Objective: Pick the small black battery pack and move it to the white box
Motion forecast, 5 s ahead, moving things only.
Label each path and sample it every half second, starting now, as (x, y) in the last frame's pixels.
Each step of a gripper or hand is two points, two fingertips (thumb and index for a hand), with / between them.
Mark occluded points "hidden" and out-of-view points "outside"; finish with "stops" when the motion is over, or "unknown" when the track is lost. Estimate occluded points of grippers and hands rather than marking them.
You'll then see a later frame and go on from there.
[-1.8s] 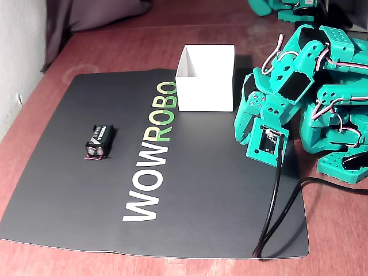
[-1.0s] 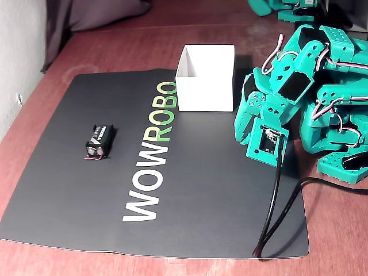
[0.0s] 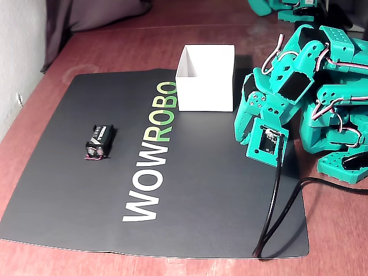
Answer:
operator's hand: outside outside outside (244, 8)/(249, 13) (240, 3)/(243, 9) outside outside outside outside outside outside
gripper: (232, 142)/(232, 142) (232, 142)/(232, 142) (232, 142)/(232, 142) (232, 142)/(232, 142) (222, 137)/(222, 137) (183, 111)/(183, 111) (112, 101)/(112, 101) (90, 96)/(92, 92) (101, 113)/(105, 102) (106, 127)/(112, 109) (109, 146)/(117, 128)

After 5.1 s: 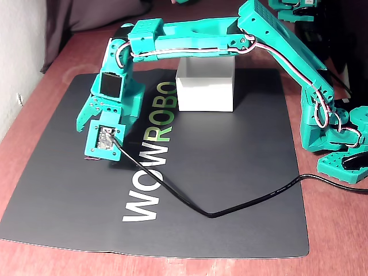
small black battery pack: (100, 141) (100, 141) (100, 141) (102, 142) (110, 142) (118, 143) (117, 144) (117, 144) hidden hidden hidden
operator's hand: outside outside outside (175, 4)/(182, 8) (182, 5)/(189, 8) (189, 7)/(196, 10) (189, 10)/(196, 13) (188, 10)/(195, 14) (189, 9)/(196, 12) (191, 6)/(198, 9) (192, 3)/(199, 6)
gripper: (107, 145)/(115, 128) (100, 143)/(108, 126) (106, 148)/(114, 131) (113, 149)/(118, 132) (120, 151)/(121, 141) (132, 153)/(134, 134) (131, 160)/(136, 141) (131, 162)/(135, 144) (132, 161)/(134, 150) (135, 158)/(137, 147) (136, 156)/(137, 147)

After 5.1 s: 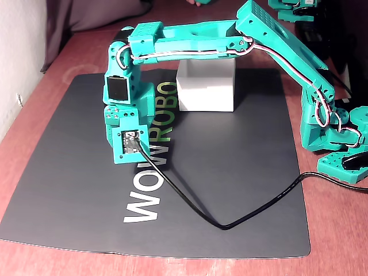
small black battery pack: hidden hidden hidden hidden hidden (133, 132) (133, 132) (133, 131) (135, 131) (142, 130) (144, 129)
gripper: (137, 155)/(137, 146) (138, 149)/(139, 140) (138, 149)/(139, 140) (138, 147)/(139, 139) (138, 145)/(139, 136) (131, 130)/(132, 126) (133, 128)/(133, 123) (139, 131)/(140, 122) (144, 135)/(142, 126) (152, 138)/(150, 131) (153, 137)/(151, 129)

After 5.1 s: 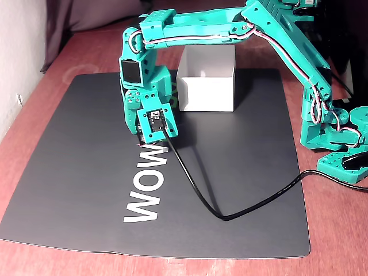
small black battery pack: (144, 129) (145, 119) (139, 80) (168, 25) (188, 33) (200, 49) (207, 58) (208, 60) (210, 63) (210, 71) (211, 82)
gripper: (153, 137)/(151, 129) (149, 127)/(147, 119) (127, 81)/(126, 72) (173, 25)/(177, 18) (192, 40)/(196, 33) (204, 60)/(207, 54) (210, 62)/(213, 56) (211, 69)/(215, 63) (211, 68)/(214, 63) (211, 69)/(216, 59) (185, 58)/(189, 47)

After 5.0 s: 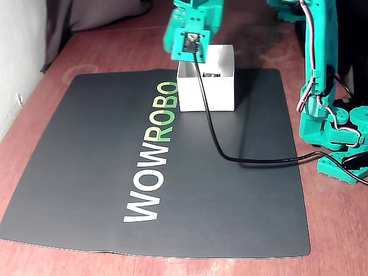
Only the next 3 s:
gripper: (185, 58)/(189, 47) (182, 94)/(184, 81) (225, 110)/(225, 96) (216, 114)/(217, 100) (217, 119)/(217, 104) (227, 122)/(228, 111) unknown

